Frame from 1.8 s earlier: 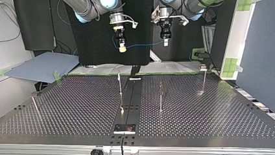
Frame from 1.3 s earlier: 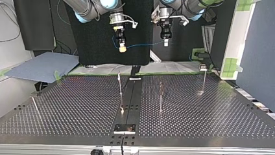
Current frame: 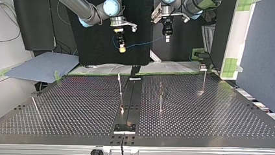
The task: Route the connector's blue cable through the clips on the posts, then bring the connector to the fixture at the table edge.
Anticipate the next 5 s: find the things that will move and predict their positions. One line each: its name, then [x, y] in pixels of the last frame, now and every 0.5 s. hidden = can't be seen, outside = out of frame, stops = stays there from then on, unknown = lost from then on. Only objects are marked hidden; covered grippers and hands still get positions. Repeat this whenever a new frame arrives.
thin blue cable: [143, 44] [143, 45] [146, 52] [149, 60] [151, 68] [152, 75] [150, 81] [148, 81] [146, 82] [145, 84] [144, 85]
robot's left gripper: [167, 41] [167, 43] [172, 49] [177, 58] [182, 68] [185, 77] [180, 82] [178, 84] [177, 88] [176, 91] [177, 94]
robot's right gripper: [122, 49] [122, 50] [125, 58] [124, 66] [124, 72] [123, 79] [121, 82] [118, 84] [117, 85] [114, 86] [111, 89]

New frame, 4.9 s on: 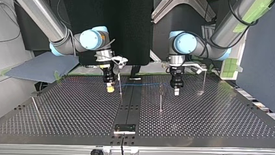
thin blue cable: [144, 85] [143, 88] [141, 91] [141, 91] [141, 88] stops
robot's left gripper: [177, 94] [176, 96] [177, 98] [175, 98] [176, 94] [168, 88] [169, 87] [168, 81] [170, 82] [168, 81] [166, 80]
robot's right gripper: [111, 88] [109, 91] [106, 92] [107, 91] stops

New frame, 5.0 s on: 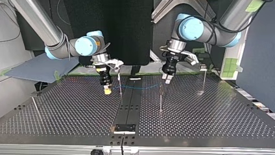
robot's left gripper: [166, 80] [165, 79] [162, 78] [153, 79] [145, 77] [150, 82] [150, 87] [150, 87] [150, 90] stops

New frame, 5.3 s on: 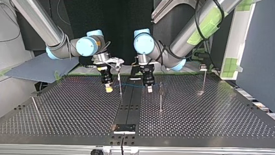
thin blue cable: [140, 86] [141, 84] [141, 79] [140, 77] [139, 73] [139, 70] [138, 68] [138, 67] [137, 65] [136, 66] [135, 67]
robot's left gripper: [150, 91] [147, 88] [146, 84] [144, 80] [141, 77] [139, 73] [136, 69] [136, 68] [136, 67] [136, 68] [135, 69]
robot's right gripper: [110, 88] [110, 86] [111, 84] [110, 79] [107, 75] [104, 73] [102, 70] [101, 69] [101, 67] [98, 71] [96, 71]

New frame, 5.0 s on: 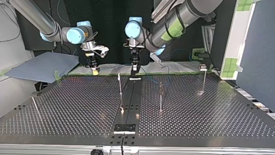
thin blue cable: [135, 67] [134, 68] [133, 69] [132, 71] [133, 73] [133, 74] [133, 74] [132, 76] [131, 78] stops
robot's left gripper: [135, 69] [134, 71] [133, 72] [132, 73] [133, 76] [133, 76] [132, 74] [132, 77] [131, 80] stops
robot's right gripper: [96, 71] [93, 73] [90, 73] [89, 74] [90, 74] [90, 74] [90, 74] [89, 75] [87, 76] [85, 78] [84, 78]

